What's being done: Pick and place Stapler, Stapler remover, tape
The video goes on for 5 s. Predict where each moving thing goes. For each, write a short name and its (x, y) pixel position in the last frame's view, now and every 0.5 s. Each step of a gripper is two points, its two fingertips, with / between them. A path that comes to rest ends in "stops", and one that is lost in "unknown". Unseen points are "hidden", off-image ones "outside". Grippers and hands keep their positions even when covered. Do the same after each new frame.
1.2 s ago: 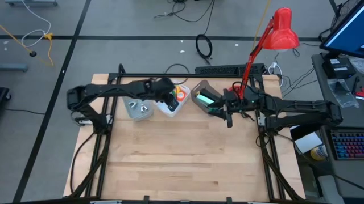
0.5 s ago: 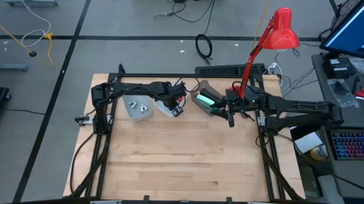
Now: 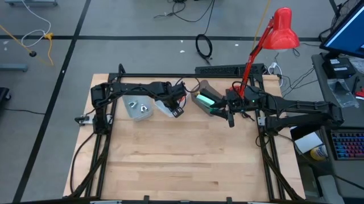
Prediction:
robot's left gripper: (174, 105)/(175, 107) (170, 99)/(175, 104) (163, 91)/(168, 97) (156, 99)/(159, 107) (150, 112)/(151, 121) (145, 114)/(144, 122) (135, 112)/(133, 120) (139, 114)/(137, 122) (140, 113)/(140, 122) (143, 116)/(142, 124) (143, 116)/(142, 124)
robot's right gripper: (211, 112)/(211, 107) (211, 112)/(211, 107) (211, 110)/(211, 105) (215, 111)/(215, 106) (226, 109)/(226, 104) (231, 112)/(232, 108) (240, 110)/(241, 105) (233, 108)/(234, 104) stops

